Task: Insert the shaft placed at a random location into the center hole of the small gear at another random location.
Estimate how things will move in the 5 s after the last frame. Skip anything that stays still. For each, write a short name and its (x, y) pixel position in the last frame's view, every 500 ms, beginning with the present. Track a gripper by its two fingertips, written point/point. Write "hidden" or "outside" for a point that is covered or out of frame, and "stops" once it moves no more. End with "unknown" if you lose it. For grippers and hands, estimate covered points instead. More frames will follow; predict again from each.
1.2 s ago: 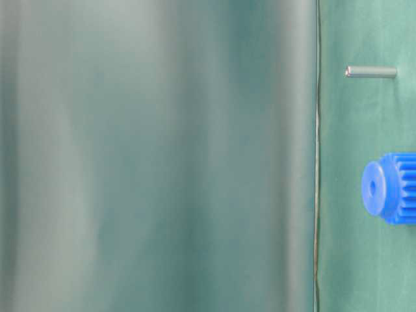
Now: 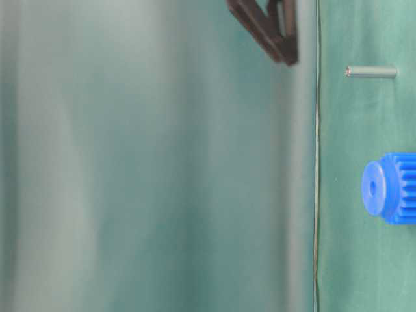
silver metal shaft: (371, 72) (371, 72) (371, 72) (348, 71) (319, 71) (313, 119) (313, 175) (325, 190) (342, 193) (335, 192) (326, 190)
black robot gripper: (292, 62)/(278, 60) (319, 70)/(309, 66) (345, 78)/(340, 73) (327, 80)/(324, 74) (298, 81)/(295, 75) (290, 128)/(287, 123) (288, 185)/(285, 179) (301, 202)/(298, 196) (318, 207)/(314, 200) (310, 205)/(307, 199) (301, 202)/(298, 196)

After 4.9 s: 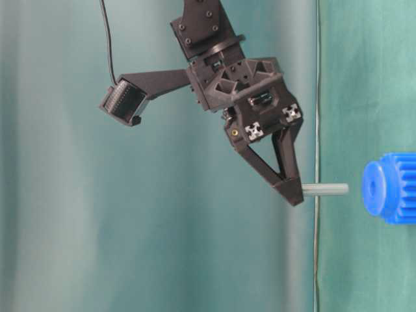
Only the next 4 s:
silver metal shaft: (322, 190) (342, 189) (362, 189) (381, 189) (389, 189) hidden (389, 189) stops
black robot gripper: (297, 202)/(294, 196) (320, 202)/(317, 196) (342, 201)/(338, 195) (361, 200)/(357, 194) (370, 203)/(360, 193) (349, 210)/(335, 195) (309, 197)/(301, 185) (280, 158)/(275, 153) (258, 98)/(252, 96)

